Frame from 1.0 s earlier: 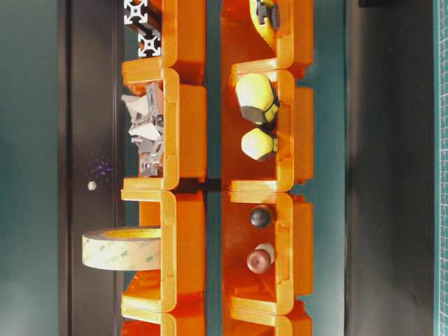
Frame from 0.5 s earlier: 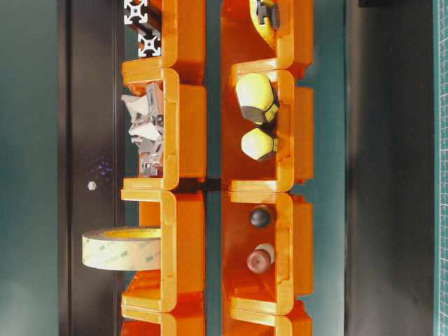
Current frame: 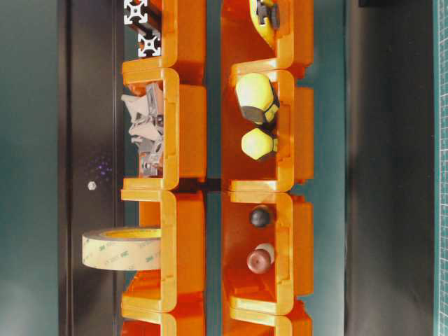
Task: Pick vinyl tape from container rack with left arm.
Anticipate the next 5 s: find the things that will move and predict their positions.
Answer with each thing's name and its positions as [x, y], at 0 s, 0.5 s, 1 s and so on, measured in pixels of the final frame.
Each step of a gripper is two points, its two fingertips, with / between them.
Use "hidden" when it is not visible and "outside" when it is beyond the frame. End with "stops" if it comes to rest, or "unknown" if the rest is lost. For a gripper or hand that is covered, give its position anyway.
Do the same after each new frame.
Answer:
red vinyl tape roll: [142, 330] [142, 330] [142, 330] [138, 330] [116, 328] [49, 318] [90, 297] [306, 269] [425, 252] hidden hidden
black robot gripper: outside outside outside outside outside outside [137, 288]/[155, 309] [305, 281]/[324, 301] [430, 271]/[447, 291] [427, 253]/[447, 290] outside

